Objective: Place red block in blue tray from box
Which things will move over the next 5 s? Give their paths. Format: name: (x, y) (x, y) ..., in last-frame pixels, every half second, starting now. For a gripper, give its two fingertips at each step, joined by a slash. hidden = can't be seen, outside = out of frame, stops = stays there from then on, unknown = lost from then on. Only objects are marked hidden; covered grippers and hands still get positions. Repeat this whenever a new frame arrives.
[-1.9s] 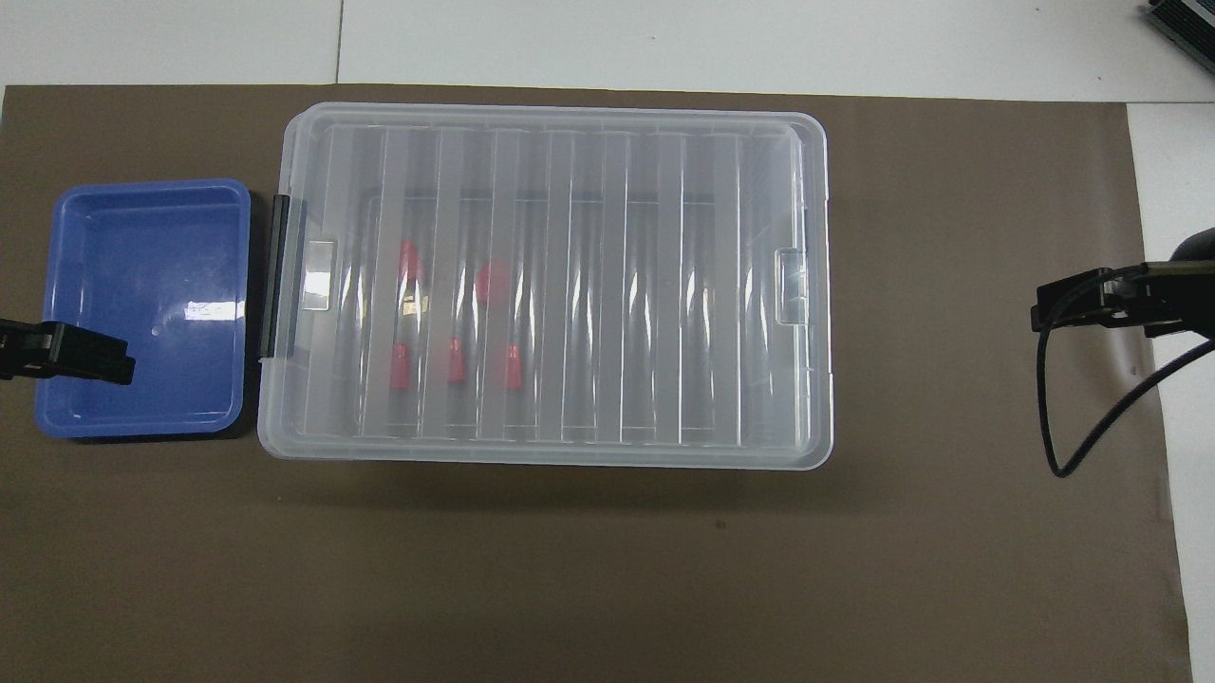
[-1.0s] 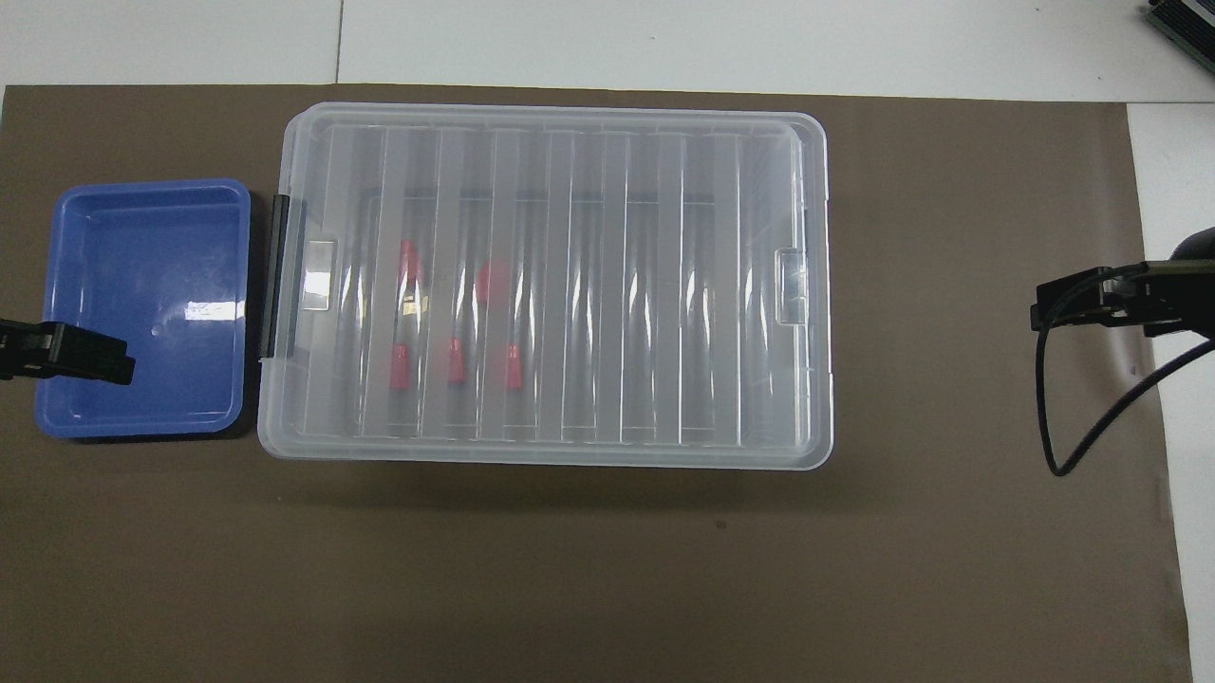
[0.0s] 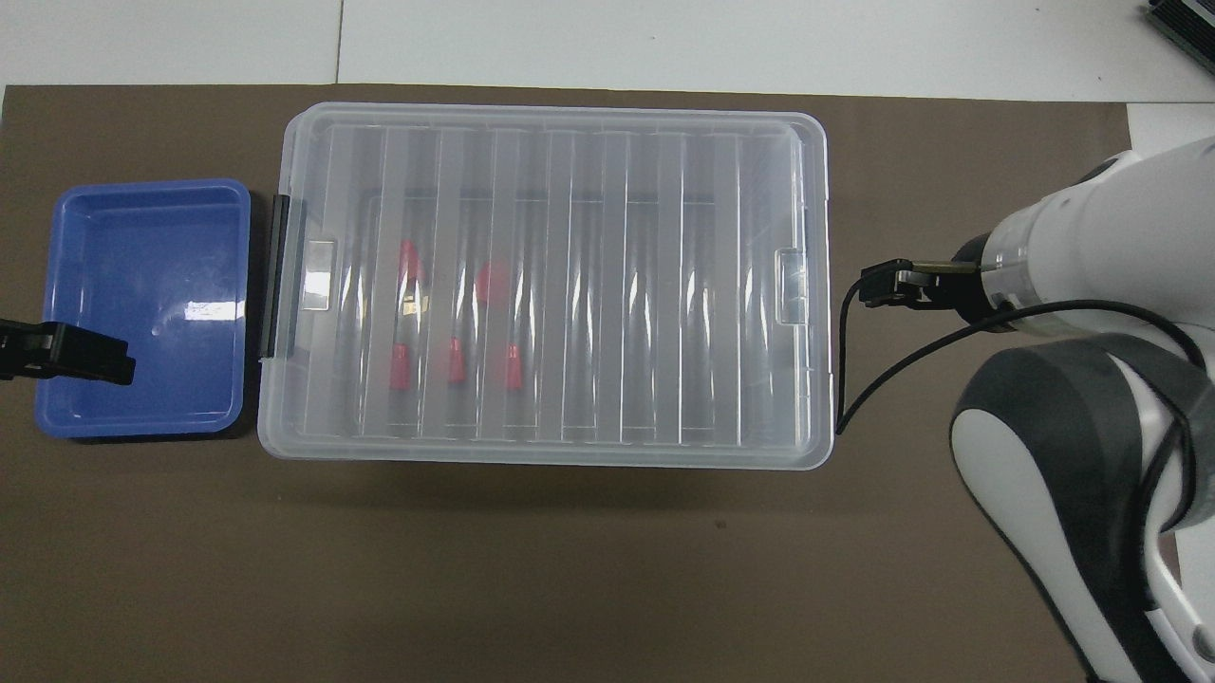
clear ribbed plastic lid: (551, 283) (551, 283) (551, 283) (556, 283) (585, 283) (626, 283) (685, 284) (731, 287) (761, 288) (778, 288) (778, 288)
robot's left gripper: (119, 369)/(7, 366) (118, 369)/(6, 366) (120, 369)/(8, 366) (134, 364)/(21, 365) (208, 312)/(98, 338) (283, 285)/(182, 311) (386, 252)/(299, 273) (408, 214)/(328, 236) (415, 201)/(343, 223) (425, 238)/(361, 257) (434, 254)/(372, 275)
robot's right gripper: (962, 306)/(875, 296) (905, 296)/(826, 289) (870, 302)/(796, 296) (872, 306)/(798, 301) (906, 298)/(832, 297) (960, 286)/(885, 292) (1012, 279)/(938, 294) (1068, 277)/(997, 301) (1089, 277)/(1019, 304) (1099, 277)/(1029, 305) (1121, 284)/(1039, 306)

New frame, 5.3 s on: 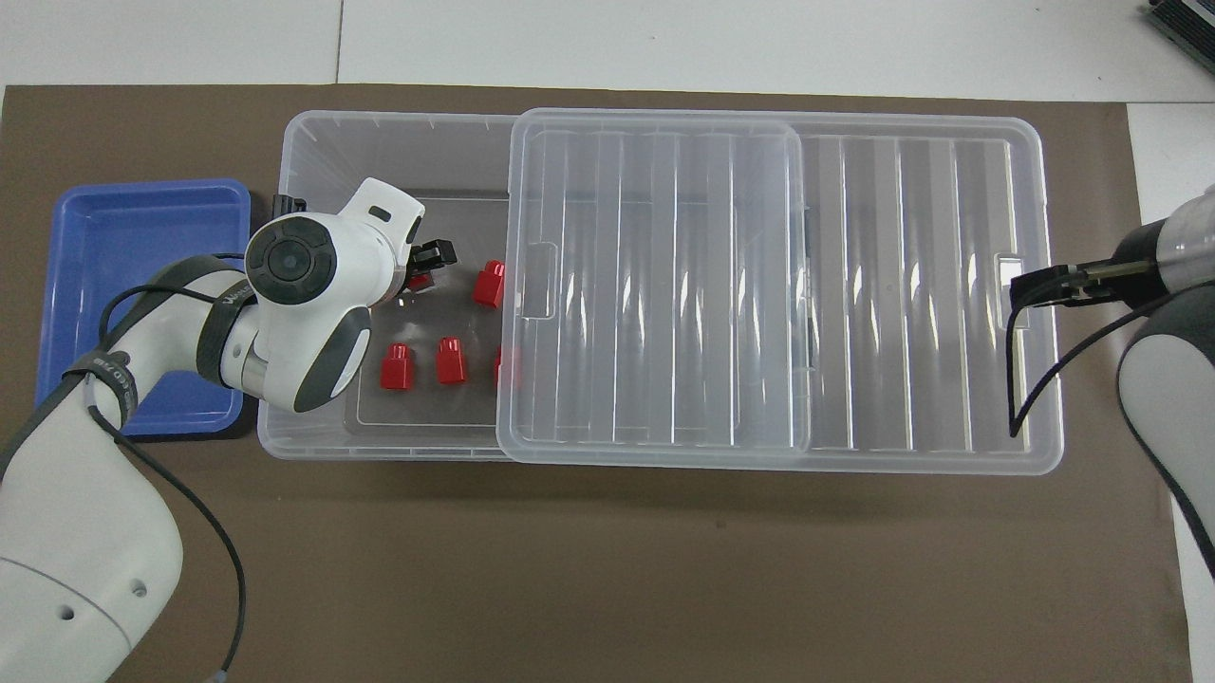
red block: (410, 266) hidden hidden hidden hidden (311, 262) (200, 257) (60, 251) (93, 263) (161, 279) (186, 287)
robot's left gripper: (433, 256)/(374, 275) (441, 261)/(388, 278) (428, 265)/(406, 272) (412, 256)/(388, 263) (379, 256)/(354, 265) (337, 261)/(308, 274) (183, 257)/(147, 264) (36, 272)/outside (113, 284)/(83, 282) (176, 293)/(149, 293) (198, 300)/(173, 301)
robot's right gripper: (1110, 290)/(1019, 298) (1120, 294)/(1018, 285) (1154, 325)/(1046, 312) (1159, 332)/(1051, 317) (1161, 333)/(1054, 318) (1165, 333)/(1057, 318) (1176, 328)/(1069, 312) (1178, 288)/(1083, 276) (1138, 264)/(1078, 260) (1097, 257)/(1096, 257) (1070, 255)/(1069, 255)

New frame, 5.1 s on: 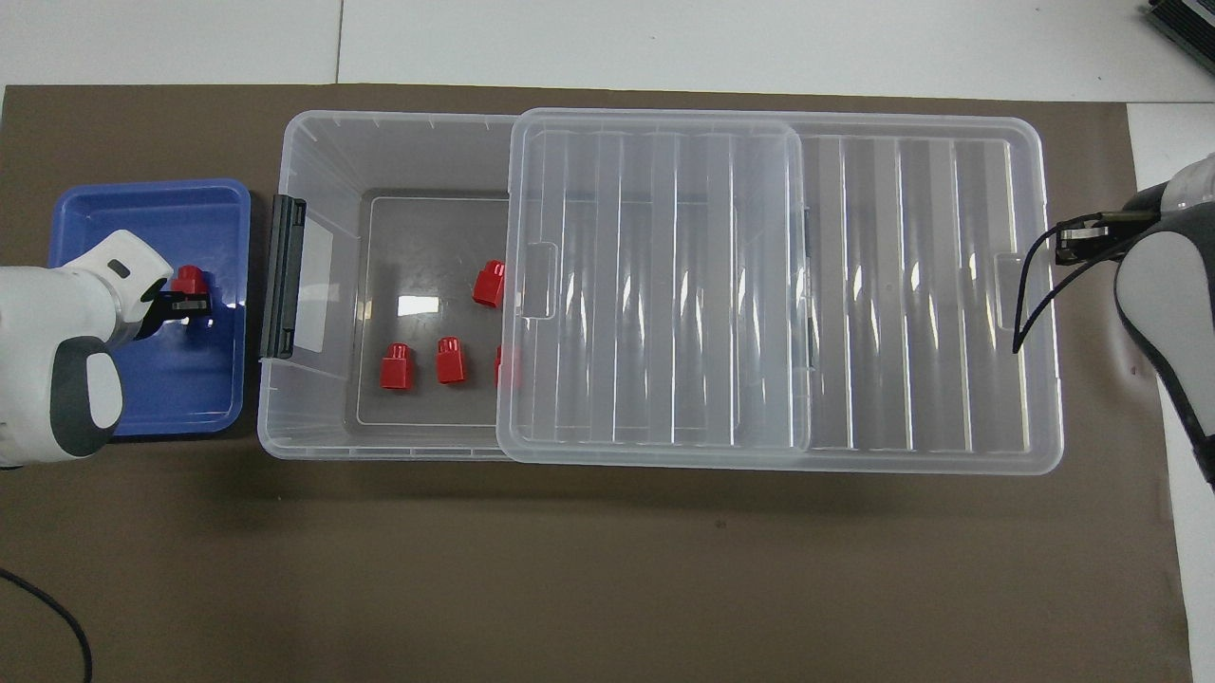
clear ribbed plastic lid: (778, 288) (741, 288) (673, 286) (606, 285) (567, 285) (554, 285) stops
robot's left gripper: (198, 300)/(173, 301) (211, 296)/(152, 299) (185, 282)/(111, 284) (132, 278)/(46, 284) (72, 284)/outside (74, 286)/outside (102, 283)/outside (105, 282)/outside (146, 278)/(39, 280) (127, 277)/(18, 281) (133, 278)/(23, 280)
robot's right gripper: (1063, 255)/(1063, 255) (1013, 254)/(1012, 254) (941, 265)/(941, 265) (881, 277)/(881, 277) (846, 285)/(846, 285) (838, 287)/(837, 287) (862, 283)/(861, 283) (988, 279)/(927, 277) (1094, 284)/(997, 270) (1153, 320)/(1050, 302) (1159, 324)/(1052, 306)

